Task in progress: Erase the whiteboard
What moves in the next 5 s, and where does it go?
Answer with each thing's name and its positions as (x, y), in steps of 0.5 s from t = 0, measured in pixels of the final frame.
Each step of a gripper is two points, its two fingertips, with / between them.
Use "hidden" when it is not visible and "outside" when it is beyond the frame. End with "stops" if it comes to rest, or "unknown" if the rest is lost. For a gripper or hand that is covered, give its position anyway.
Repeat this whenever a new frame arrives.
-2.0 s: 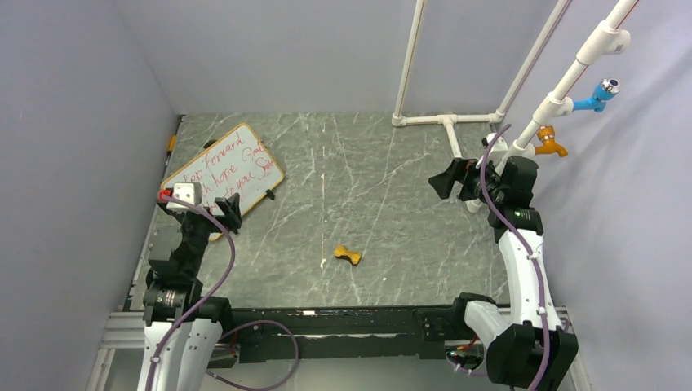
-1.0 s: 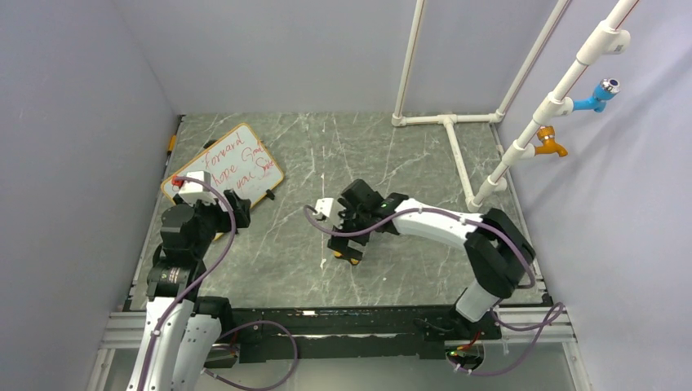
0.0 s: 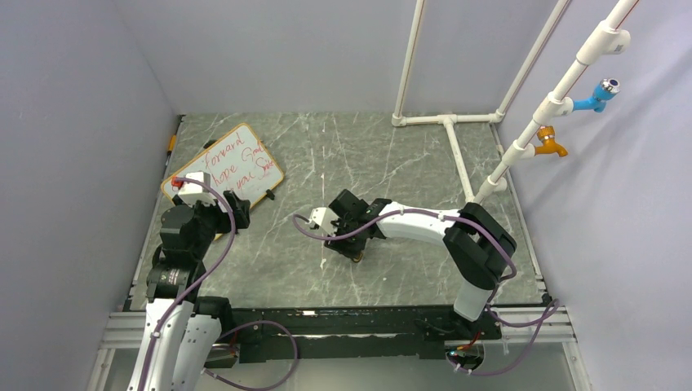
yellow-framed whiteboard: (225, 181) (225, 181) (225, 181) (225, 181) (226, 180) (226, 180) (229, 177) (226, 171) (225, 154) (260, 151) (321, 182)
yellow and black eraser: (348, 254) (347, 248) (341, 242) (338, 245) (337, 242) (337, 242) (337, 242) (338, 243) (342, 238) (349, 228) (349, 211)
robot's left gripper: (215, 203)/(247, 200) (208, 203)/(241, 199) (172, 207)/(200, 191) (183, 213)/(203, 202) (185, 214)/(206, 206) (173, 216)/(201, 206) (195, 214)/(208, 210) (208, 202)/(208, 202) (208, 188)/(208, 188) (239, 170)/(240, 170) (312, 222)/(312, 222)
robot's right gripper: (347, 256)/(350, 243) (346, 251)/(346, 250) (340, 242)/(340, 241) (337, 245)/(337, 244) (337, 242)/(337, 241) (337, 241)/(337, 241) (337, 243)/(337, 242) (337, 242)/(337, 241) (340, 238)/(340, 237) (349, 229)/(349, 228) (352, 208)/(352, 207)

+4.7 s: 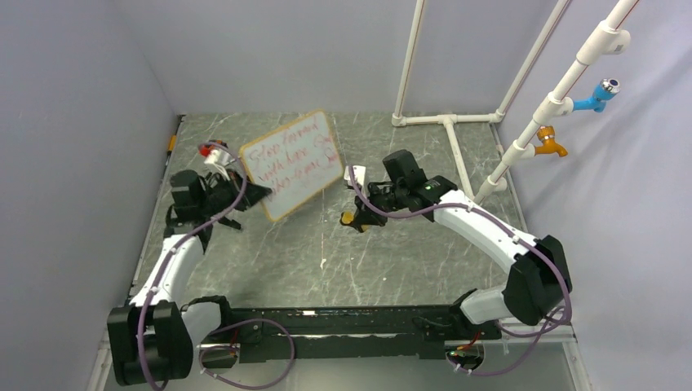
yellow-framed whiteboard: (293, 164) (341, 195) (368, 210) (368, 208) stops
yellow and black eraser: (354, 221) (345, 204) (340, 193) (339, 193) (336, 195) (337, 189) (337, 191) (337, 195) (336, 199) (335, 204) (339, 199)
robot's left gripper: (269, 189)/(270, 189) (331, 229)/(331, 229) (338, 225)/(338, 225) stops
robot's right gripper: (353, 221)/(353, 220) (348, 194)/(348, 193) (337, 200)/(338, 199) (341, 192)/(342, 191) (339, 192)/(339, 191) (341, 187)/(341, 186) (338, 195)/(339, 194) (340, 193)/(341, 192) (338, 199)/(338, 198) (333, 211)/(333, 210) (341, 195)/(341, 194)

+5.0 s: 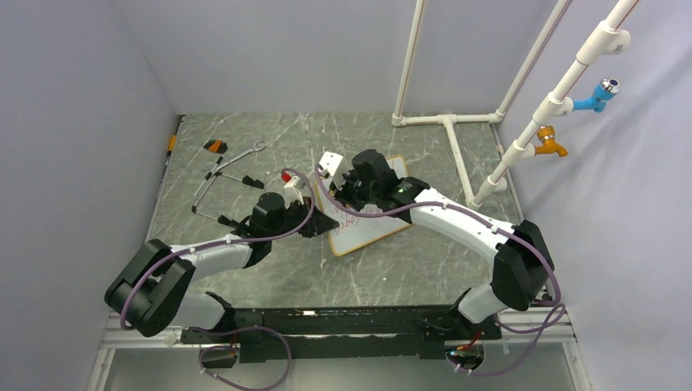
yellow and black eraser: (338, 199) (341, 200) (340, 196) (336, 196) (335, 195) (340, 193) (349, 189) (354, 188) stops
robot's right gripper: (341, 196)/(341, 195) (342, 199)/(342, 199) (342, 195)/(343, 194) (337, 194)/(338, 193) (337, 196)/(337, 195) (342, 192)/(342, 191) (350, 187)/(351, 186) (354, 189)/(354, 188) stops

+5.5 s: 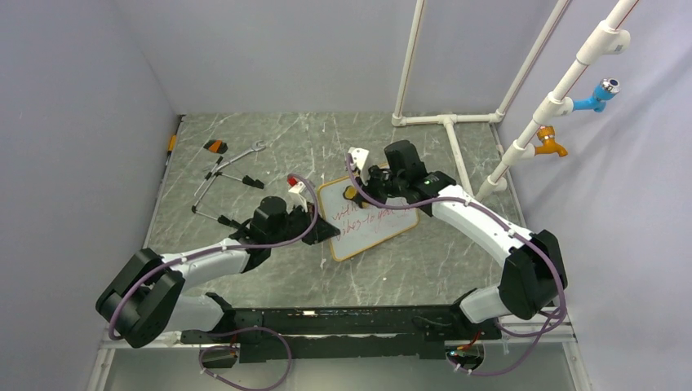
yellow and black eraser: (356, 197) (361, 194) (360, 195) (363, 190) (361, 191) (363, 189) (365, 186) (369, 183) (367, 188) (365, 183) (364, 178)
robot's right gripper: (356, 196)/(356, 196) (362, 191)/(362, 190) (361, 193)/(361, 193) (357, 198)/(357, 197) (366, 184)/(366, 183) (365, 185)/(366, 184) (361, 191)/(362, 191) (371, 182)/(372, 181) (365, 188)/(366, 187) (369, 178)/(369, 178) (356, 179)/(357, 179)

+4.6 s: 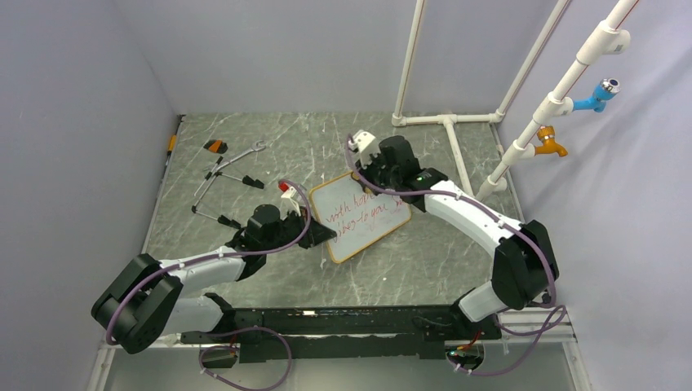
yellow and black eraser: (364, 181) (363, 176) (364, 178) (371, 178) (378, 177) (377, 180) (371, 186) (369, 188) (375, 183) stops
robot's right gripper: (361, 180)/(362, 180) (362, 176)/(362, 175) (360, 179)/(361, 178) (368, 176)/(369, 176) (381, 175)/(382, 174) (369, 187)/(370, 186) (375, 180)/(375, 179) (373, 182)/(373, 181) (367, 190)/(368, 189) (378, 178)/(378, 177) (376, 181)/(377, 180)

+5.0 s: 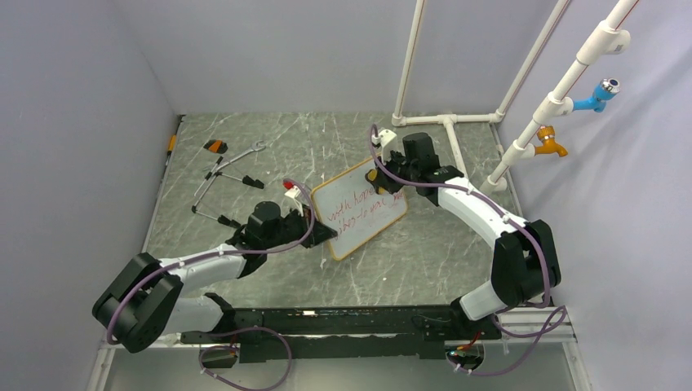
yellow and black eraser: (377, 181) (376, 181) (378, 180) (381, 178) (383, 176) (381, 177) (380, 177) (385, 174) (389, 173) (388, 175) (386, 178)
robot's right gripper: (376, 181)/(377, 180) (375, 181)/(376, 180) (371, 187)/(372, 186) (378, 180)/(379, 179) (380, 177)/(380, 176) (372, 186)/(372, 185) (384, 172)/(385, 171) (384, 173)/(385, 172) (375, 184)/(375, 183) (391, 170)/(392, 169) (379, 183)/(379, 182)

